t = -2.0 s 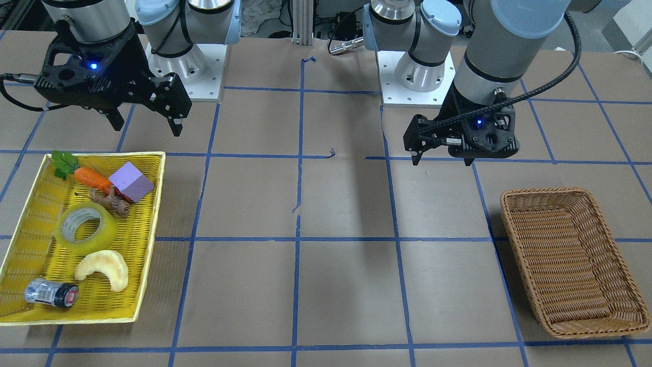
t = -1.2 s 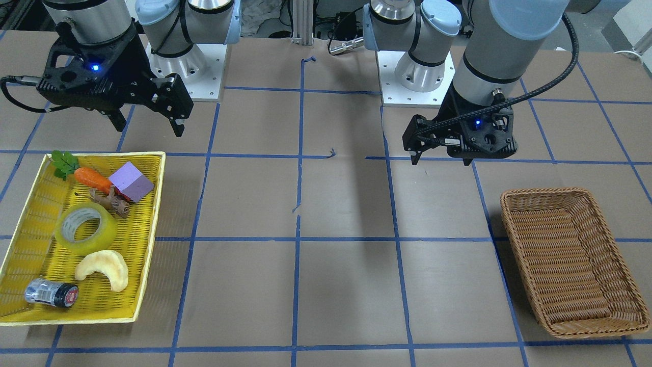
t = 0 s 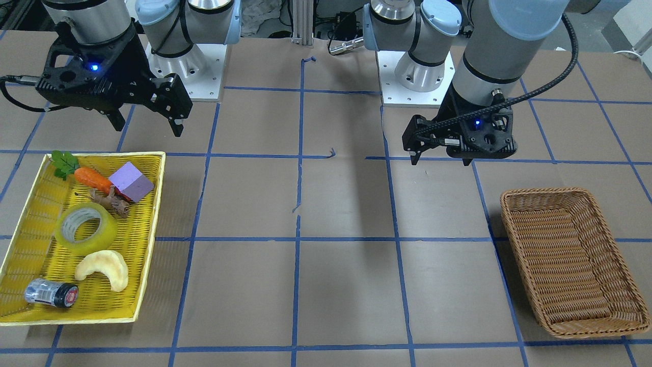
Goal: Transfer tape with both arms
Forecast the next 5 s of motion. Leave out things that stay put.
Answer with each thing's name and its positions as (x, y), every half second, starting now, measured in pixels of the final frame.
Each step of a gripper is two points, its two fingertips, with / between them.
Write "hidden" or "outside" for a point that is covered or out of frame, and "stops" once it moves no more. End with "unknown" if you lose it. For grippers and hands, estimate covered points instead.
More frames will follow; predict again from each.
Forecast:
yellow tape roll: (86, 227) (86, 227) (86, 227) (86, 227) (86, 227) (86, 227) (97, 228) (119, 228) (140, 228) (226, 233) (297, 237)
robot's right gripper: (177, 133)/(124, 128) (178, 134)/(125, 130) (136, 156)/(83, 152) (84, 202)/(35, 204) (77, 232)/(35, 235) (77, 231)/(47, 235) (66, 231)/(57, 232) (45, 225)/(35, 225) (140, 229)/(129, 229) (247, 232)/(238, 231) (283, 233)/(274, 233)

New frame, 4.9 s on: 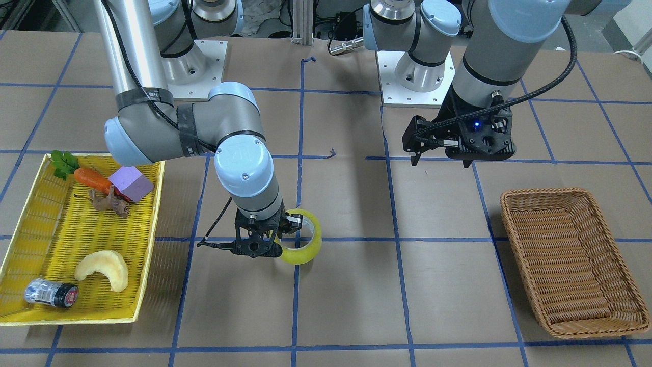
robot's left gripper: (462, 165)/(415, 164) (462, 165)/(415, 164) (457, 165)/(411, 164) (429, 174)/(385, 172) (374, 192)/(331, 190) (345, 213)/(305, 211) (340, 224)/(302, 223) (338, 234)/(302, 234) (336, 241)/(301, 240) (324, 244)/(312, 243) (329, 241)/(320, 241)
robot's right gripper: (281, 233)/(273, 233) (284, 235)/(272, 234) (286, 230)/(245, 227) (222, 180)/(172, 175) (190, 132)/(136, 128) stops

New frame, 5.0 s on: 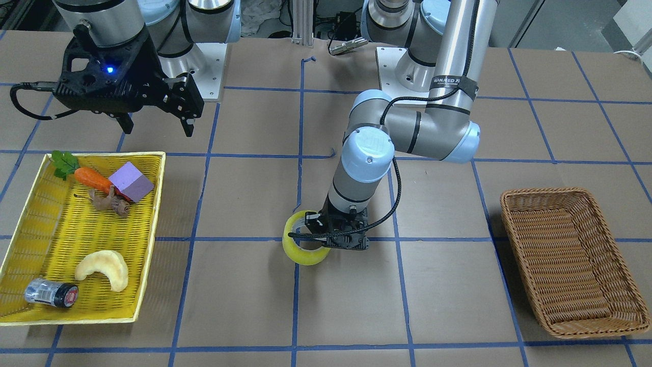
yellow tape roll: (308, 238) (372, 240) (436, 242) (483, 239) (523, 233) (559, 229) (558, 248) stops
robot's left gripper: (331, 242)/(323, 241) (382, 242)/(373, 242) (457, 246)/(448, 246) (524, 242)/(514, 242) (571, 233)/(562, 232) (584, 240)/(575, 239) (589, 251)/(578, 250) (606, 254)/(571, 252) (563, 247)/(521, 247) (514, 213)/(471, 214) (482, 180)/(435, 181)

